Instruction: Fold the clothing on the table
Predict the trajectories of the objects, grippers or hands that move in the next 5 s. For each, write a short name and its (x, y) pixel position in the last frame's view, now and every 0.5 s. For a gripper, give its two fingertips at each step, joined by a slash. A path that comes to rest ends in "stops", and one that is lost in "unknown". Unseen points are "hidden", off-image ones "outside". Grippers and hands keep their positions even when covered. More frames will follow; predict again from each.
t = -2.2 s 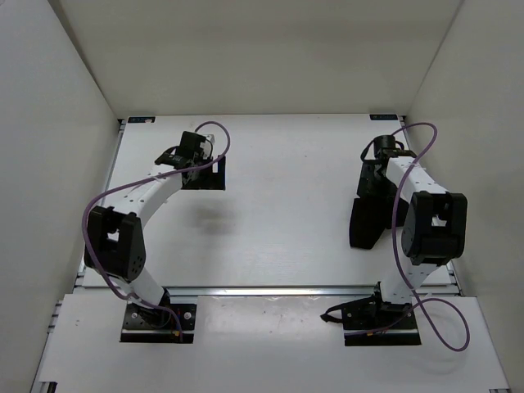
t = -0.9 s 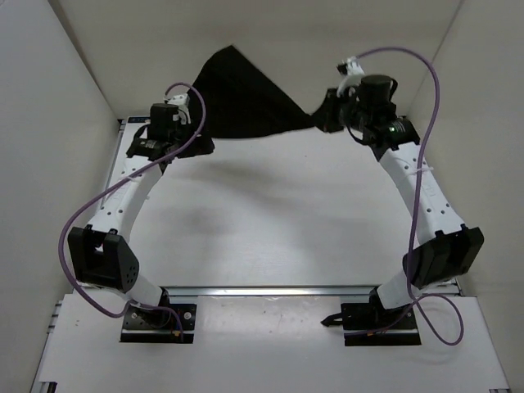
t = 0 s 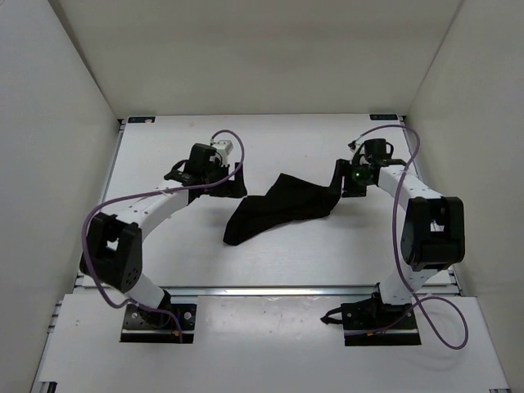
black cloth garment: (280, 206) (280, 206) (285, 209) (290, 223) (292, 228) (290, 228) (280, 214) (272, 203) (268, 201) (265, 200) (275, 205)
robot's left gripper: (224, 190)/(247, 192) (251, 207)/(256, 208) (287, 200)/(287, 200) (242, 194)/(260, 204) (279, 189)/(279, 189) (278, 184)/(278, 184) (260, 177)/(260, 177) (236, 161)/(247, 161) (222, 169)/(240, 167) (234, 168)/(251, 166) (242, 169)/(260, 167)
robot's right gripper: (328, 193)/(339, 195) (322, 192)/(333, 194) (327, 186)/(338, 188) (327, 181)/(340, 183) (335, 203)/(337, 203) (330, 207)/(331, 208) (331, 192)/(332, 192) (316, 179)/(330, 182) (308, 149)/(321, 151) (300, 154)/(313, 157) (304, 160)/(317, 163)

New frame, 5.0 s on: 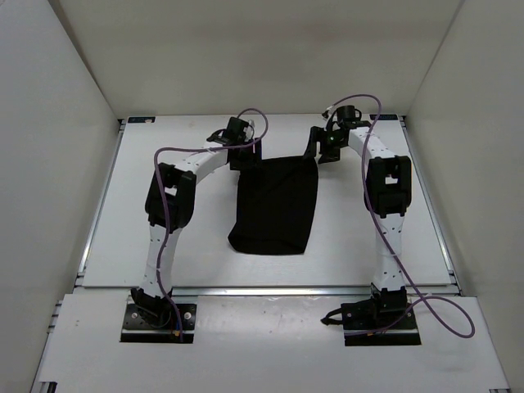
black cloth garment: (275, 205) (275, 205) (275, 199) (271, 138) (268, 102) (265, 180) (273, 153) (276, 166) (261, 230) (255, 244) (253, 243)
robot's left gripper: (244, 170)/(261, 168) (229, 164)/(246, 161) (243, 170)/(248, 169) (249, 151)/(249, 151) (223, 87)/(223, 87) (221, 187)/(221, 187) (226, 90)/(226, 90) (231, 164)/(231, 164) (216, 217)/(216, 217) (208, 232)/(208, 232) (191, 229)/(215, 226)
robot's right gripper: (304, 160)/(316, 163) (306, 161)/(314, 163) (307, 162)/(311, 163) (310, 132)/(310, 132) (334, 96)/(334, 96) (312, 196)/(312, 196) (326, 82)/(326, 82) (325, 169)/(325, 169) (304, 211)/(304, 211) (292, 213)/(292, 213) (293, 193)/(303, 193)

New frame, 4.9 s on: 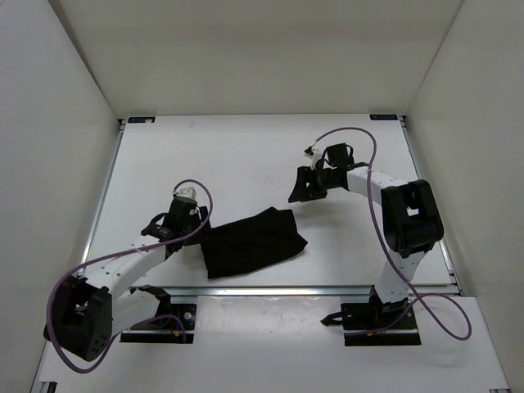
black cloth garment: (253, 243) (253, 243) (253, 243) (257, 242) (262, 239) (263, 240) (271, 229) (280, 210) (282, 207) (279, 210) (277, 210)
robot's left gripper: (192, 236)/(212, 232) (206, 218)/(210, 218) (220, 242)/(220, 242) (223, 250)/(223, 250) (222, 228)/(229, 228) (214, 249)/(222, 248) (224, 242)/(227, 242) (248, 219)/(251, 219) (258, 205)/(261, 205) (260, 205)/(263, 205) (254, 204)/(259, 203)
robot's right gripper: (290, 200)/(299, 200) (299, 209)/(300, 209) (287, 221)/(287, 221) (299, 247)/(299, 247) (300, 219)/(310, 218) (296, 224)/(304, 223) (298, 222)/(298, 222) (301, 172)/(301, 172) (279, 199)/(279, 199) (263, 204)/(264, 204) (279, 179)/(282, 178)

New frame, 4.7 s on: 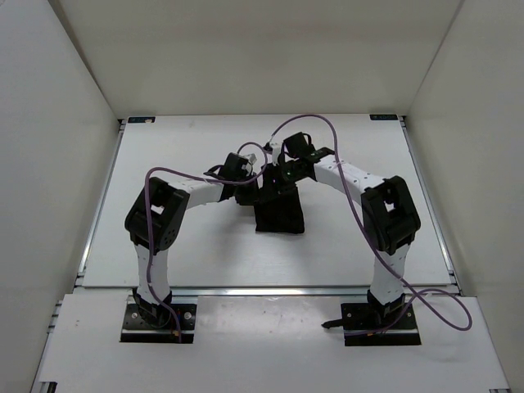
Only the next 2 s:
black cloth garment: (278, 210) (276, 210) (273, 210) (270, 210) (264, 208)
robot's left gripper: (259, 205)/(262, 204) (241, 204)/(251, 201) (241, 188)/(250, 186) (251, 202)/(254, 202) (236, 180)/(260, 179)
robot's right gripper: (261, 202)/(268, 199) (286, 178)/(286, 178) (261, 224)/(261, 224) (277, 195)/(279, 195) (309, 193)/(320, 194)

